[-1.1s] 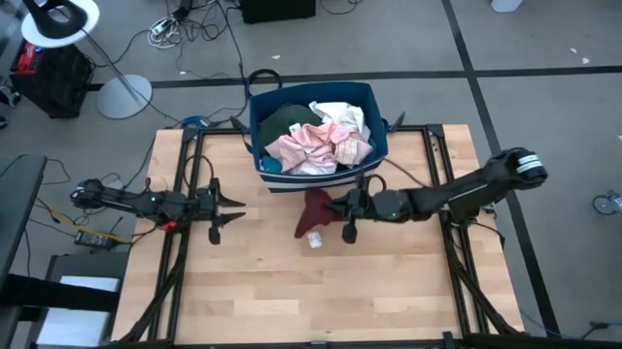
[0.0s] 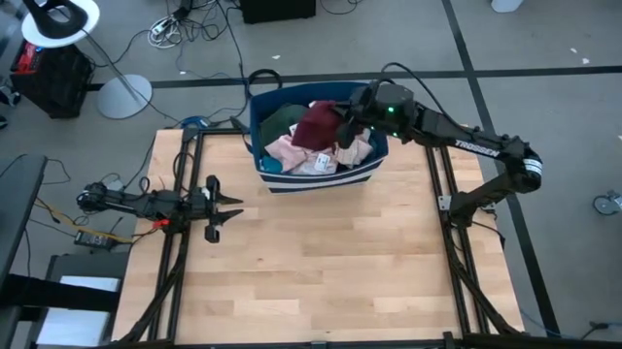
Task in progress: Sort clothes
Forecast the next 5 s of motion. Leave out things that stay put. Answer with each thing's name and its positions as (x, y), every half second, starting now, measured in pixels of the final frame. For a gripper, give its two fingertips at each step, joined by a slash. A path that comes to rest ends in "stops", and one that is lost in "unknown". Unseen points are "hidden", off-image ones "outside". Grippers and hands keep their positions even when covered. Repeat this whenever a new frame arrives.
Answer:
robot's right gripper: (329, 108)/(331, 105) (323, 117)/(330, 108) (351, 121)/(357, 111) (370, 167)/(373, 156) (363, 201)/(366, 191) (370, 205)/(372, 195) (381, 208)/(382, 199) stops

